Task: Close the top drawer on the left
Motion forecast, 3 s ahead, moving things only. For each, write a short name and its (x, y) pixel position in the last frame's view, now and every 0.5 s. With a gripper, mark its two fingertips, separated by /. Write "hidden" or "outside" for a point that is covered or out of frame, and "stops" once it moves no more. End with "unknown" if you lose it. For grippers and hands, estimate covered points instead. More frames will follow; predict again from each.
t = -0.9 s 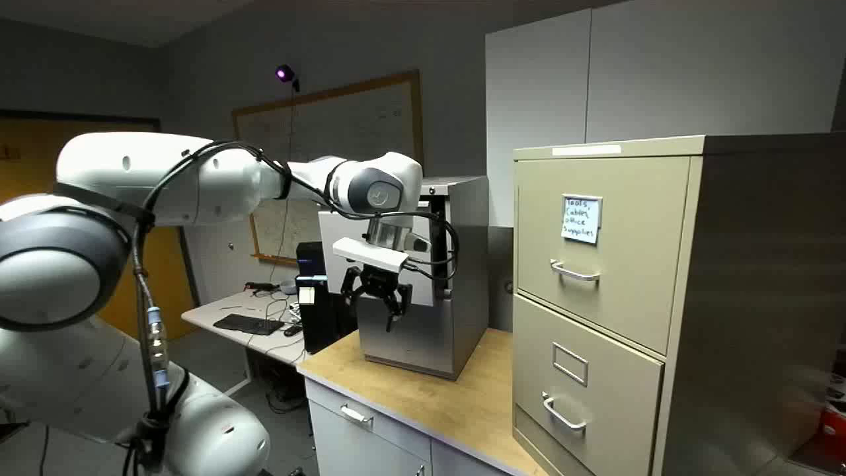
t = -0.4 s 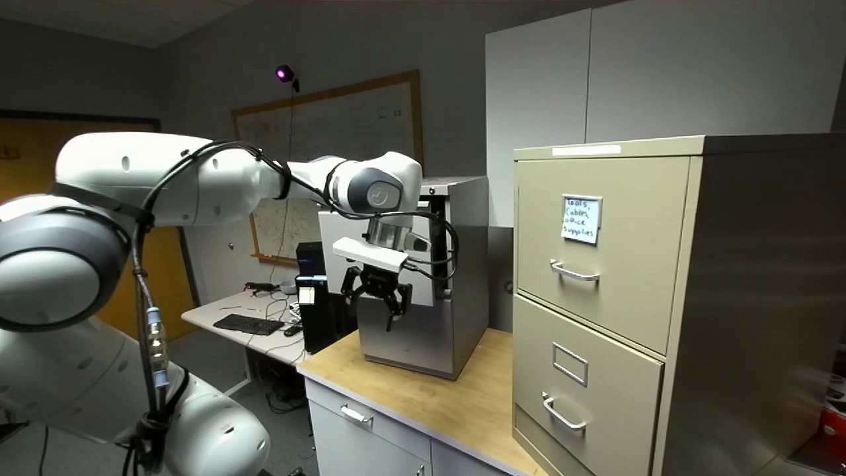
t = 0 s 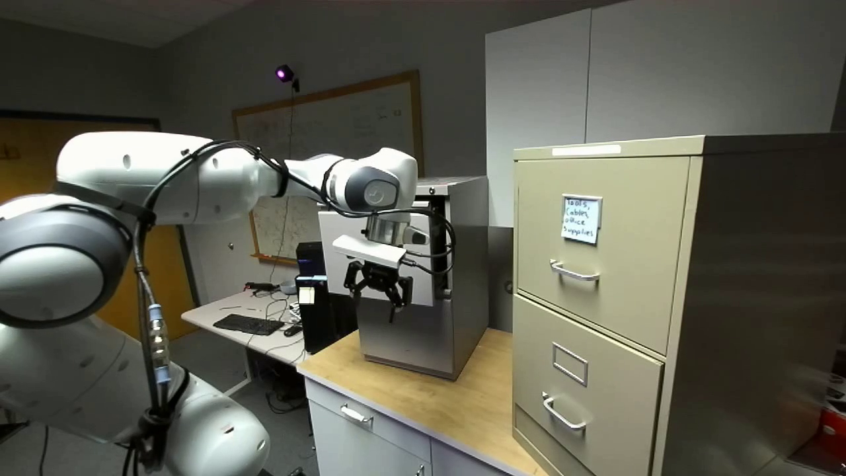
gripper: (392, 321)/(357, 309) (395, 286)/(372, 280) (402, 245)/(398, 245) (397, 220)/(397, 220) (393, 209)/(393, 209) (399, 208)/(399, 208) (409, 205)/(409, 205)

